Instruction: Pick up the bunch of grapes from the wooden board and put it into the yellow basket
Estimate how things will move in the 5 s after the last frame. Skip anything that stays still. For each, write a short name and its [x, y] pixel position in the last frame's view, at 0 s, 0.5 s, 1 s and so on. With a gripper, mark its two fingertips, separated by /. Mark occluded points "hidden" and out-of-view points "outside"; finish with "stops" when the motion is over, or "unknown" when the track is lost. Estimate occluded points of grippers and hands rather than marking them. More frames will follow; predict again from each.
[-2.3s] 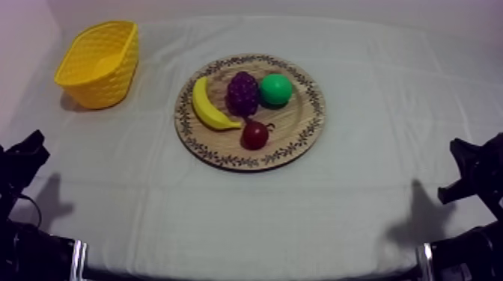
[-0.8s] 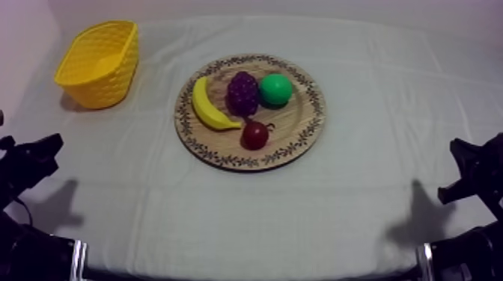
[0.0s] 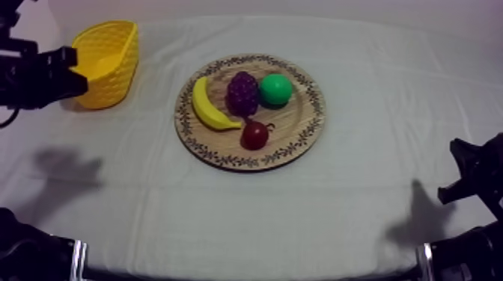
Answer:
robot's left gripper: [80, 93]/[80, 93] [126, 75]/[126, 75] [171, 63]/[172, 63] [221, 64]/[221, 64] [230, 68]/[233, 69] [216, 70]/[244, 75] [213, 75]/[257, 88] [217, 82]/[261, 98] [220, 89]/[263, 106] [223, 92]/[266, 107] [220, 90]/[261, 105]

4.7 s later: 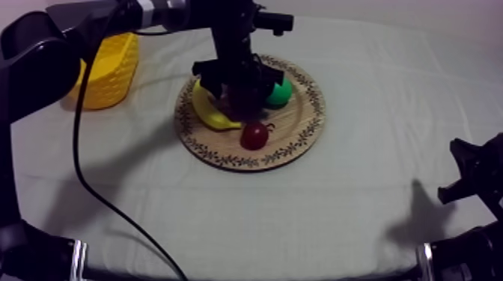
purple bunch of grapes: [243, 95] [243, 95] [243, 95] [243, 96] [242, 95] [240, 91] [237, 71] [229, 52] [204, 39] [161, 26] [124, 24]
robot's left gripper: [220, 92]/[262, 107] [221, 89]/[262, 104] [221, 88]/[262, 102] [223, 89]/[263, 103] [228, 91]/[260, 102] [226, 89]/[258, 100] [221, 66]/[256, 77] [214, 48]/[252, 57] [190, 37]/[227, 46] [150, 27]/[184, 32] [115, 26]/[147, 28]

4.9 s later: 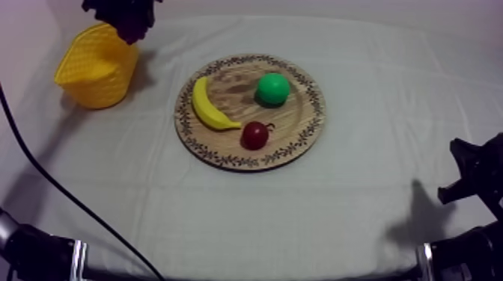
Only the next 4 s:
purple bunch of grapes: [130, 24] [98, 26] [78, 31] [86, 45] [101, 67] [101, 71] stops
robot's left gripper: [122, 26]/[154, 29] [90, 29]/[120, 29] [68, 34]/[98, 32] [78, 48]/[106, 48] [83, 61]/[119, 59] [69, 52]/[110, 47] [48, 62]/[91, 57] [42, 92]/[64, 93] [45, 142]/[47, 142]

